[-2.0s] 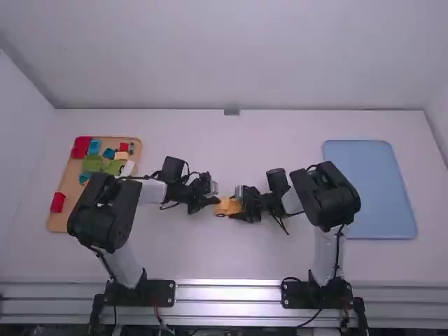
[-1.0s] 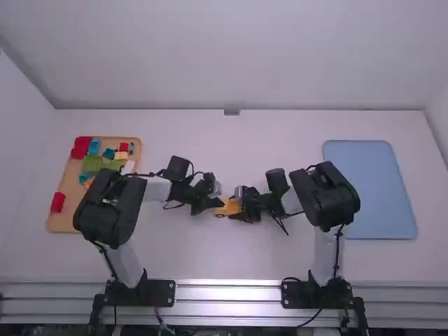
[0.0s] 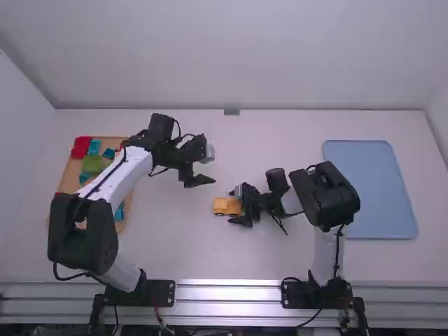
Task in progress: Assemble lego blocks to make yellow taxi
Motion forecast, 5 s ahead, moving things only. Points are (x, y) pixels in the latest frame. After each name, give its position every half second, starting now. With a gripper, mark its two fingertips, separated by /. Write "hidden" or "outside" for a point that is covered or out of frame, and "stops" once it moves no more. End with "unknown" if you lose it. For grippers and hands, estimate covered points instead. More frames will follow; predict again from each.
robot's left gripper: (212, 154)/(214, 181) (189, 142)/(204, 166) (120, 150)/(155, 147) (79, 161)/(110, 141) (87, 149)/(117, 134) (86, 137)/(115, 127) (82, 140)/(109, 134) (95, 142)/(116, 154) (102, 134)/(118, 152) (105, 138)/(120, 156) (110, 143)/(122, 158)
robot's right gripper: (229, 219)/(230, 194) (235, 212)/(240, 187) (240, 207)/(244, 178) (239, 206)/(243, 177) (241, 204)/(246, 176) (241, 205)/(246, 177) (241, 206)/(246, 178) (240, 204)/(246, 176) (239, 202)/(247, 175) (237, 204)/(244, 176) (233, 205)/(239, 177)

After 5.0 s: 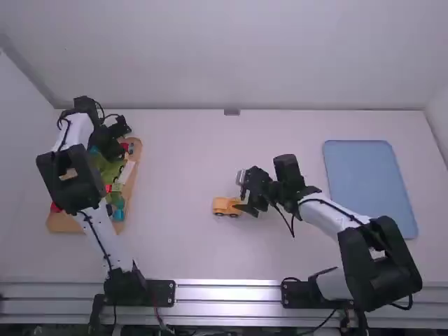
flat yellow lego block: (121, 156) hidden hidden hidden hidden hidden (119, 142) (141, 147) (183, 152) (223, 161) (249, 182)
robot's left gripper: (110, 143)/(122, 158) (116, 149)/(125, 159) (116, 152)/(124, 163) (118, 151)/(125, 163) (119, 154)/(124, 163) (119, 158)/(123, 163) (114, 144)/(119, 148) (135, 146)/(140, 151) (182, 152)/(184, 159) (220, 159)/(222, 167) (246, 180)/(247, 188)
robot's right gripper: (233, 205)/(239, 177) (234, 206)/(240, 178) (234, 206)/(240, 178) (234, 206)/(240, 179) (234, 206)/(240, 178) (234, 206)/(240, 178) (230, 194)/(238, 166) (227, 191)/(235, 162) (233, 185)/(240, 156) (257, 181)/(270, 155) (276, 197)/(305, 175)

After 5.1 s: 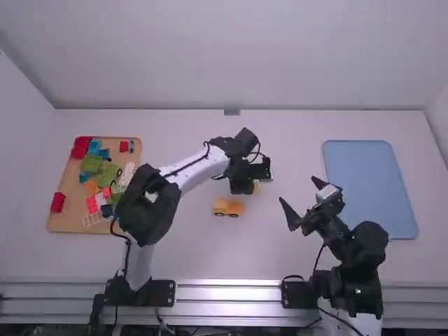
flat yellow lego block: (253, 186) (262, 201) (260, 202) (260, 202) stops
robot's left gripper: (250, 185)/(251, 192) (258, 202)/(258, 209) (258, 200)/(259, 208) (257, 186)/(259, 211) (222, 132)/(234, 156) (199, 148)/(211, 174) (190, 152)/(204, 178) (190, 150)/(204, 176) (191, 150)/(206, 176) (193, 150)/(207, 176) (196, 155)/(209, 181)
robot's right gripper: (281, 197)/(311, 178) (284, 197)/(315, 180) (284, 197)/(315, 179) (285, 196)/(317, 178) (279, 182)/(303, 164) (262, 188)/(273, 163) (260, 205)/(260, 179) (257, 209)/(257, 188) (261, 208)/(261, 195) (260, 207)/(261, 195) (258, 202)/(259, 195)

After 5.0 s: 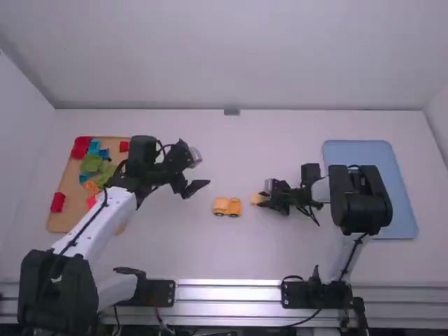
flat yellow lego block: (257, 200) (251, 194) (239, 194) (236, 196) (237, 201) (233, 204) stops
robot's left gripper: (196, 155)/(209, 181) (217, 183)/(220, 209) (227, 192)/(228, 218) (227, 198)/(227, 214) (227, 198)/(228, 213) (227, 200)/(228, 216) stops
robot's right gripper: (258, 202)/(259, 195) (252, 193)/(253, 186) (240, 202)/(241, 195) (240, 204)/(241, 197) (240, 204)/(241, 198) (235, 208)/(236, 201) (237, 209)/(237, 202) (237, 212)/(239, 197) (238, 203)/(238, 203) (235, 206)/(235, 206) (234, 206)/(234, 206)

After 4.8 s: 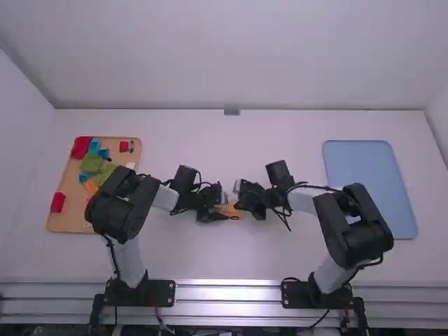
robot's left gripper: (228, 202)/(228, 218) (227, 202)/(228, 217) (226, 199)/(227, 215) (227, 199)/(228, 215) (226, 193)/(228, 218) (198, 169)/(209, 193) (143, 155)/(173, 167) (99, 169)/(132, 162) (83, 165)/(114, 154) (78, 171)/(107, 157) (73, 171)/(102, 152)
robot's right gripper: (236, 207)/(236, 207) (233, 206)/(233, 206) (231, 204)/(231, 204) (240, 179)/(241, 176) (239, 187)/(243, 159) (236, 184)/(238, 154) (231, 176)/(234, 145) (238, 173)/(240, 141) (237, 164)/(243, 134) (237, 158)/(246, 130) (237, 156)/(247, 129)

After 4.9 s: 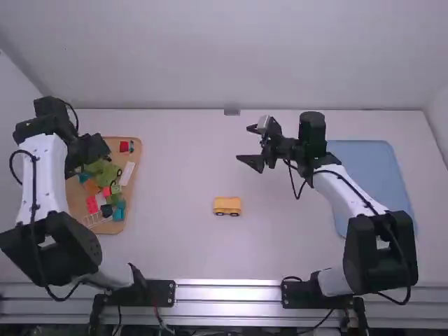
robot's left gripper: (75, 171)/(104, 154) (46, 189)/(75, 167) (55, 189)/(81, 169) (72, 190)/(88, 178) (80, 194)/(93, 184) (83, 194)/(97, 184) (83, 189)/(97, 178) (90, 192)/(102, 184) (90, 194)/(102, 188) (92, 194)/(102, 188) (91, 190)/(98, 186)

